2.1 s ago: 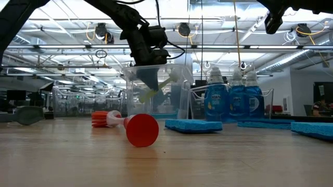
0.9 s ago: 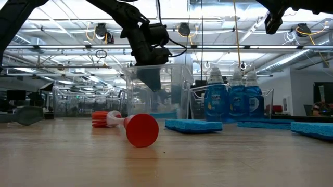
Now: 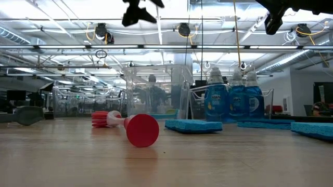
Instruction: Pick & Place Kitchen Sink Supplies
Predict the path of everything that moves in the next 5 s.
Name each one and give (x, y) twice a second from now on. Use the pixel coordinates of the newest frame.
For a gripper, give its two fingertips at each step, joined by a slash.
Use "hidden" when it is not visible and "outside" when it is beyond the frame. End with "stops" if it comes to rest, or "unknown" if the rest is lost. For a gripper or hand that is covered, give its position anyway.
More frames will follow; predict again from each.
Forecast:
red dish brush: (127, 126) (127, 126) (127, 126) (127, 126) (132, 126) (157, 125) (171, 125) (171, 125) (171, 125) (153, 125) (134, 125)
robot's left gripper: (157, 24)/(162, 9) (140, 11)/outside (127, 47)/(147, 34) (119, 83)/(142, 77) (93, 107)/(118, 107) (108, 122)/(137, 116) (141, 95)/(166, 83) (140, 110)/(164, 101) (138, 130)/(163, 123) (130, 137)/(140, 135) (128, 135)/(132, 135)

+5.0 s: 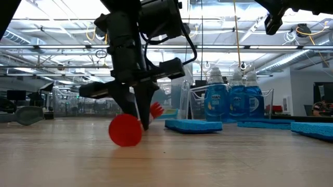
red dish brush: (134, 125) (96, 81) (122, 22) hidden hidden hidden hidden hidden hidden (152, 20) (161, 37)
robot's left gripper: (128, 135)/(132, 135) (114, 98)/(118, 97) (140, 41)/(143, 39) outside outside outside outside (164, 23)/(166, 19) (157, 17)/(159, 14) (155, 25)/(157, 23) (167, 39)/(168, 37)

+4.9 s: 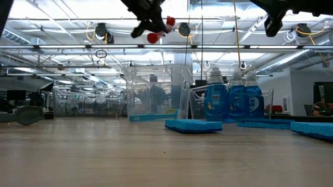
red dish brush: (161, 31) (161, 60) (159, 61) (159, 73) (158, 86) (158, 98) stops
robot's left gripper: (164, 34)/(165, 33) (165, 63)/(166, 62) (163, 65)/(165, 64) (165, 76)/(166, 75) (167, 80)/(170, 79) (168, 78)/(171, 77) (167, 47)/(170, 44) (158, 15)/(161, 10) (124, 14)/(128, 10) outside (81, 28)/(87, 26)

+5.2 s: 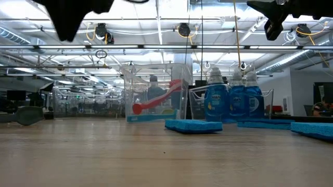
gray dish brush: (20, 116) (20, 116) (20, 116) (20, 116) (20, 116) (19, 116) (42, 79) (82, 18) hidden (91, 10) (116, 3)
robot's left gripper: (60, 42)/(66, 42) (25, 52)/(33, 53) (0, 77)/(16, 76) outside/(14, 102) outside/(15, 122) outside (35, 119)/(36, 118) outside outside outside outside

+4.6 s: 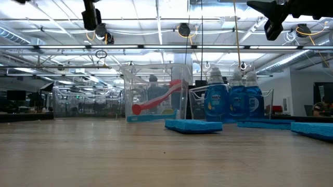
gray dish brush: (91, 10) (123, 1) (152, 11) (157, 27) (162, 44) (164, 59) (156, 71) (148, 82) (149, 95) (153, 111) (153, 111)
robot's left gripper: outside outside (160, 12)/(161, 11) (156, 33)/(157, 32) (156, 47)/(157, 47) (168, 66)/(169, 65) (158, 75)/(159, 75) (153, 84)/(154, 84) (152, 87)/(158, 85) (166, 61)/(175, 52) (164, 23)/(172, 7)
robot's right gripper: outside/(248, 3) outside/(248, 3) outside/(248, 5) (260, 0)/(254, 11) (266, 9)/(260, 18) (264, 13)/(258, 22) (264, 14)/(259, 23) (264, 14)/(259, 23) (264, 14)/(259, 23) (264, 13)/(259, 22) outside/(266, 1)

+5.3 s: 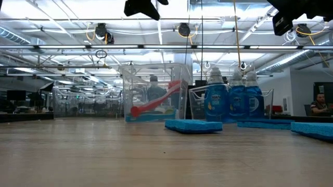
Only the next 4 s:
robot's left gripper: (159, 20)/(166, 6) (158, 30)/(162, 22) (130, 29)/(132, 19) (102, 22)/(102, 12) (85, 33)/(84, 21) (84, 30)/(82, 18) (83, 27)/(81, 14) stops
robot's right gripper: outside outside (277, 34)/(272, 42) (276, 72)/(275, 76) (270, 84)/(271, 89) (266, 100)/(266, 102) (270, 124)/(273, 125) (271, 126)/(274, 128) (278, 128)/(282, 130)

